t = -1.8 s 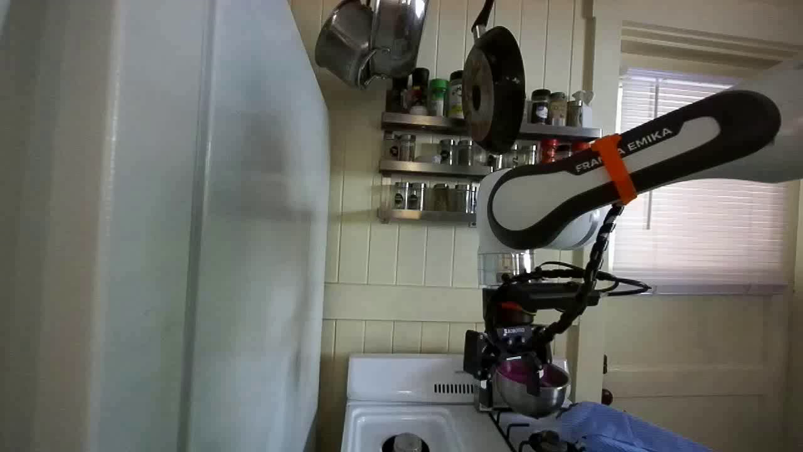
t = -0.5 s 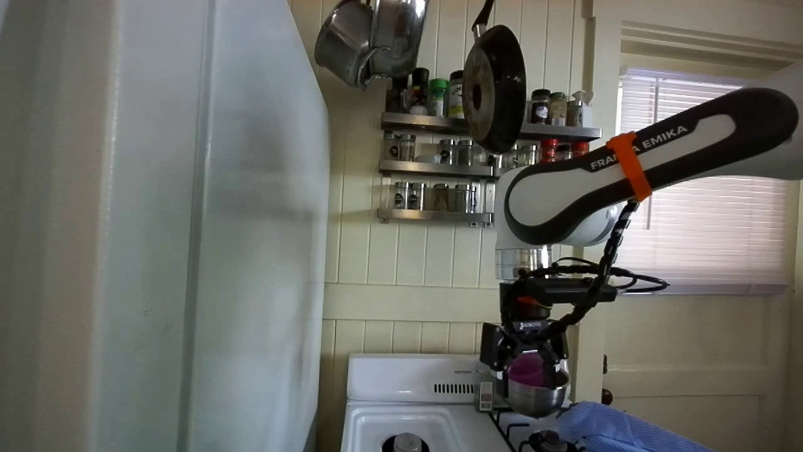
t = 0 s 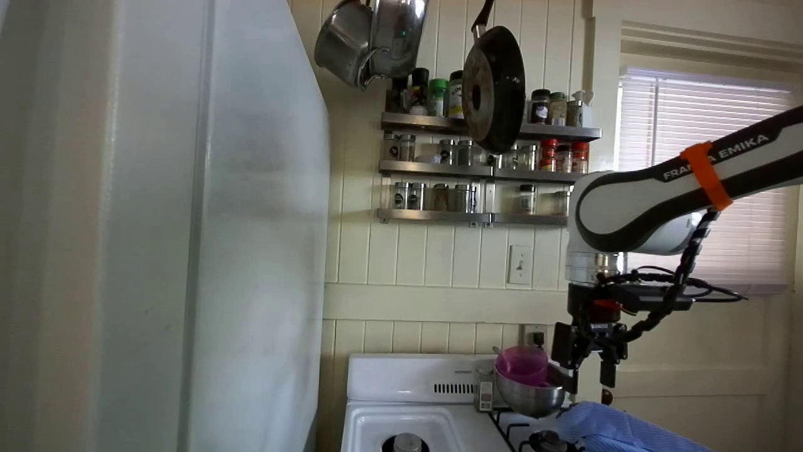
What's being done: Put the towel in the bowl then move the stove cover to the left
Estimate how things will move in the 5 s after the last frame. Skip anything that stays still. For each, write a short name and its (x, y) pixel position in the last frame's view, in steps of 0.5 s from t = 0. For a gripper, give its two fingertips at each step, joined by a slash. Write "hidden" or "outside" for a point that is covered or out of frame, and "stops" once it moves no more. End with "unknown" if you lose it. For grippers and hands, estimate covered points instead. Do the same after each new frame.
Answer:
blue towel: (626, 436) (626, 436) (626, 436) (626, 436) (626, 436) (626, 436) (627, 436) (634, 434) (631, 426) (623, 368) (593, 327)
gripper: (606, 386)/(572, 393) (631, 382)/(607, 380) (644, 385)/(618, 383) (665, 415)/(640, 409) (669, 422)/(647, 416) (666, 430)/(644, 424) (659, 444)/(640, 439) (652, 435)/(646, 434) (628, 405)/(628, 405) (592, 306)/(592, 306) (589, 274)/(589, 274)

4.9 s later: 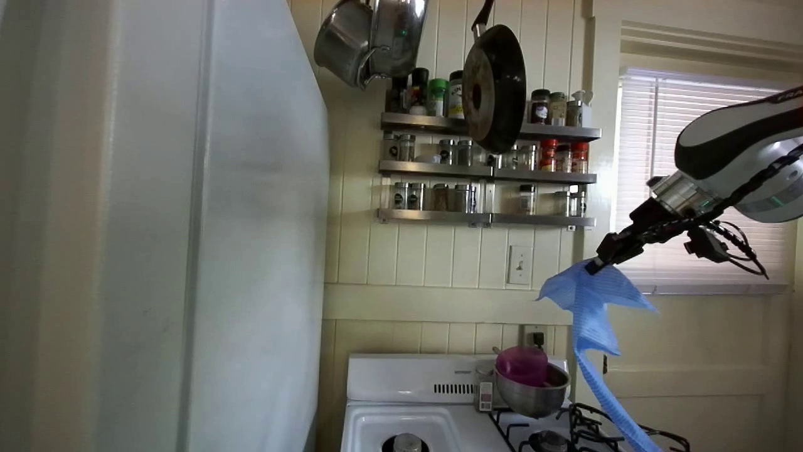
blue towel: (596, 329) (575, 313) (533, 278) (532, 318) (530, 337) (529, 351) (531, 357) stops
gripper: (589, 273)/(589, 273) (566, 244)/(566, 244) (537, 200)/(536, 200) (546, 239)/(545, 239) (539, 269)/(538, 269) (544, 305)/(544, 305) (548, 318)/(548, 318) (558, 322)/(546, 322) (599, 299)/(570, 301) (626, 316)/(597, 319) (632, 326)/(603, 328)

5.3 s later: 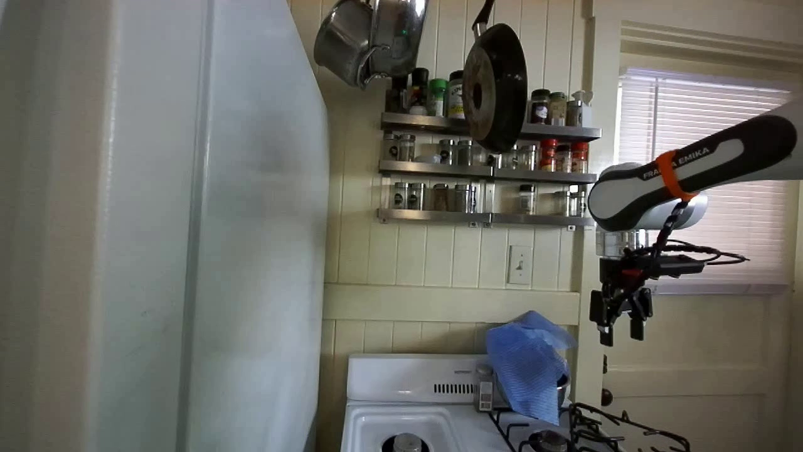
gripper: (637, 340)/(609, 347) (664, 399)/(635, 408) (657, 417)/(623, 428) (663, 426)/(627, 436) outside outside outside outside outside stops

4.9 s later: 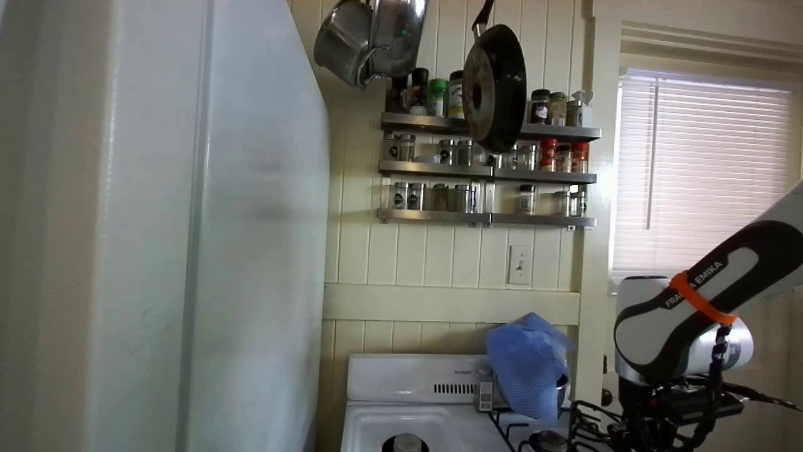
black metal stove grate: (634, 444) (641, 445) (657, 444) (674, 439) (672, 415) (662, 390) (635, 369) (613, 364) (581, 365) (509, 382) (462, 393)
gripper: outside outside outside outside (693, 419)/(676, 423) (668, 369)/(653, 375) (623, 332)/(612, 339) (588, 327)/(578, 333) (581, 333)/(571, 340) (499, 372)/(487, 380) (480, 366)/(467, 373)

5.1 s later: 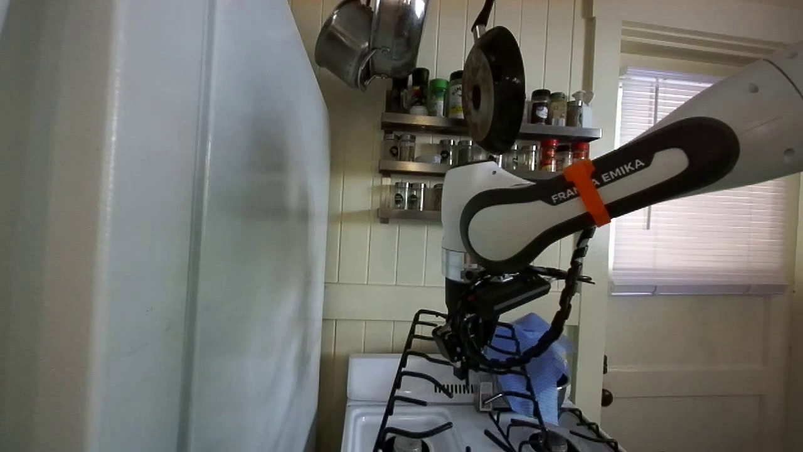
black metal stove grate: (459, 393) (457, 411) (442, 412) (423, 412) (418, 422) (412, 430) (409, 434) (419, 437) (430, 439) stops
gripper: (473, 368)/(461, 375) (469, 396)/(457, 405) (457, 400)/(447, 411) (424, 402)/(412, 412) (425, 416)/(413, 426) (421, 434)/(410, 445) (411, 445)/outside (433, 447)/outside outside outside (442, 447)/outside

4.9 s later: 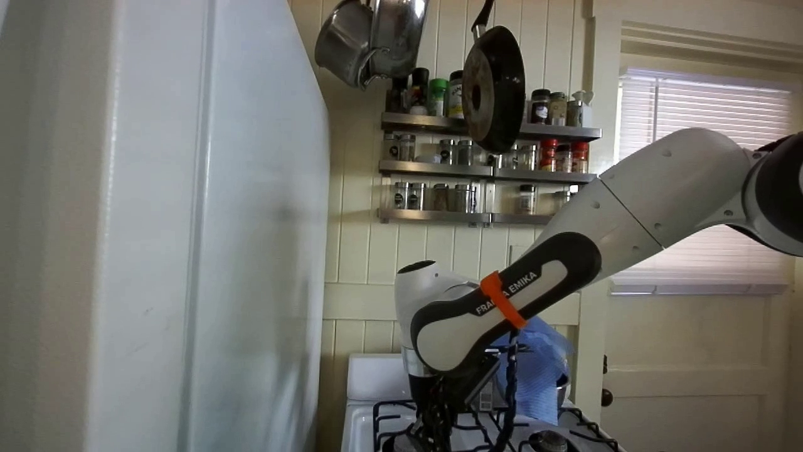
black metal stove grate: (437, 444) (420, 438) (403, 440) (397, 442) (394, 443) (390, 444) (390, 444) (389, 443) (395, 445) (401, 447) (405, 448)
gripper: outside (430, 441)/outside (414, 447)/outside (408, 451)/outside outside outside outside outside outside outside outside

